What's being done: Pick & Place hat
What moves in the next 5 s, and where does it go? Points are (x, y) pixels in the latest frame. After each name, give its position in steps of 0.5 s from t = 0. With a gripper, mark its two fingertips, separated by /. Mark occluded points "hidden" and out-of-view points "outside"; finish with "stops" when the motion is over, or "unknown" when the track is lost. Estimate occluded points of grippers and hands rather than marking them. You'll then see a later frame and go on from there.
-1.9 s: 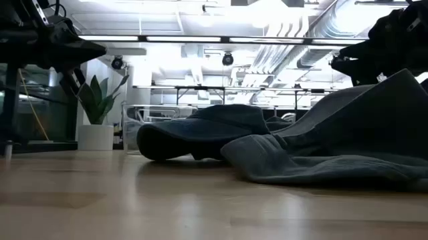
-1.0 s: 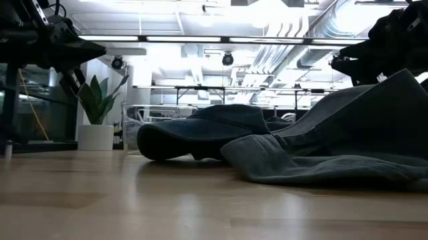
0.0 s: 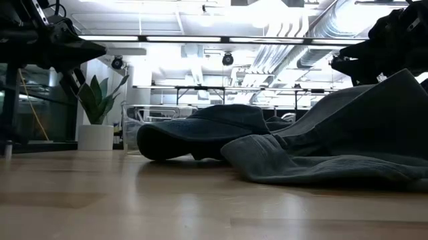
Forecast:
robot's left gripper: (104, 56)/(104, 56) (109, 58)/(109, 58) (110, 56)/(110, 56) (109, 58)/(109, 58) (120, 55)/(115, 50) (142, 75)/(128, 75) (138, 88)/(120, 95) (140, 105)/(120, 124) (149, 113)/(135, 137) (154, 117)/(141, 142) (162, 116)/(152, 140)

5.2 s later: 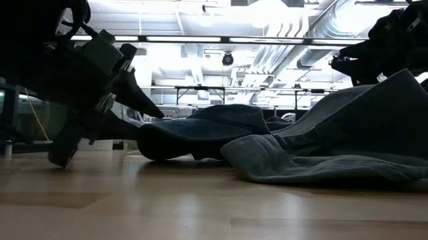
blue denim cap: (203, 132) (204, 133) (204, 128) (207, 105) (221, 78) (207, 73) (192, 68) (174, 68) (156, 74) (159, 87) (160, 104)
grey baseball cap: (341, 137) (332, 132) (321, 134) (322, 141) stops
robot's left gripper: (161, 119)/(153, 138) (157, 123)/(157, 125) (160, 105)/(160, 106) (164, 77)/(164, 78) (178, 48)/(178, 48) (176, 55)/(176, 56) (171, 49)/(171, 49) (151, 36)/(151, 36) (141, 49)/(141, 49) (148, 66)/(148, 66) (151, 80)/(151, 80)

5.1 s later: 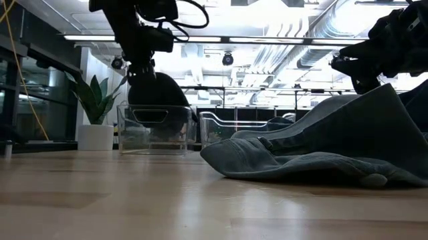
blue denim cap: (160, 107) (158, 115) (160, 117) (162, 114) (158, 111) (152, 117) (150, 122) (149, 125) (147, 129) (148, 133) (148, 136)
clear plastic bin with handle cutout: (156, 130) (154, 130) (154, 130) (154, 130) (154, 130) (152, 130) (149, 130) stops
robot's left gripper: (151, 80)/(151, 80) (149, 89)/(149, 89) (150, 95)/(150, 96) (149, 86)/(149, 86) (141, 80)/(141, 81) (140, 93)/(140, 93) (142, 104)/(142, 104) (143, 106)/(142, 112) (146, 95)/(143, 105) (146, 94)/(141, 101) (171, 90)/(166, 96)

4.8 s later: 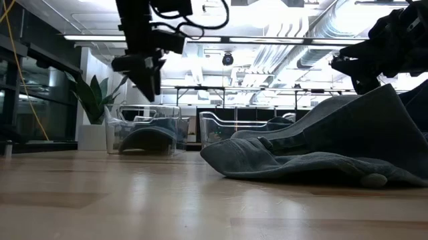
grey baseball cap: (322, 141) (322, 141) (322, 141) (322, 141) (322, 141) (322, 142) (318, 144) (311, 143) (299, 133) (277, 112) (270, 87)
robot's left gripper: (159, 94)/(153, 100) (187, 89)/(179, 90) (207, 98)/(207, 88) (210, 120)/(217, 108) (222, 133)/(231, 118) (235, 147)/(246, 132) (236, 146)/(241, 138) (238, 141)/(238, 140) (231, 101)/(231, 100) (225, 75)/(225, 75) (231, 58)/(231, 58)

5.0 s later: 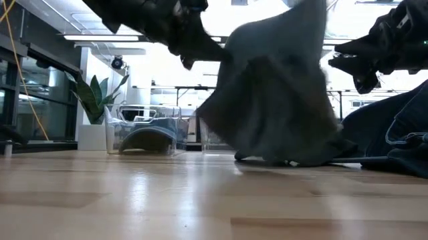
grey baseball cap: (270, 87) (260, 77) (256, 74) (256, 73) (252, 77) (243, 68) (239, 52) (242, 48) (246, 48) (254, 49) (261, 49)
robot's left gripper: (231, 58)/(231, 58) (222, 48)/(223, 48) (221, 54)/(221, 54) (222, 54)/(222, 54) (221, 55)/(221, 54) (212, 52)/(212, 52) (208, 37)/(208, 37) (210, 33)/(210, 32) (210, 34)/(211, 32) (206, 32)/(210, 28) (178, 36)/(185, 30)
robot's right gripper: (336, 47)/(329, 59) (337, 34)/(330, 48) (339, 22)/(329, 37) (328, 14)/(320, 30) (300, 17)/(294, 32) (274, 6)/(273, 16) outside/(273, 9) (255, 14)/(259, 22) (258, 23)/(258, 24) (264, 29)/(264, 29) (280, 33)/(280, 33)

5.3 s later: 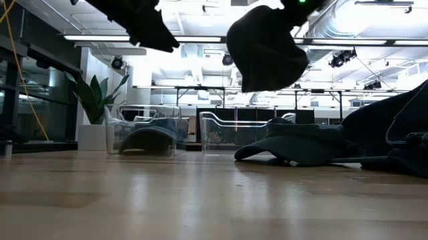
grey baseball cap: (266, 49) (255, 65) (246, 91) (241, 103) (239, 112) (237, 121) (237, 123) (238, 123) (240, 125) (242, 129) (242, 129)
robot's left gripper: (172, 52)/(178, 47) (171, 55)/(177, 50) (172, 56)/(177, 50) (172, 56)/(177, 50) (171, 56)/(177, 50) (171, 57)/(176, 51) (168, 60)/(174, 55) stops
robot's right gripper: (268, 32)/(269, 32) (249, 55)/(249, 54) (239, 76)/(239, 76) (236, 90)/(236, 90) (234, 100)/(234, 98) (229, 105)/(231, 98) (228, 105)/(231, 93) (228, 94)/(233, 84) (235, 93)/(239, 89) (243, 99)/(243, 98) (249, 108)/(249, 108)

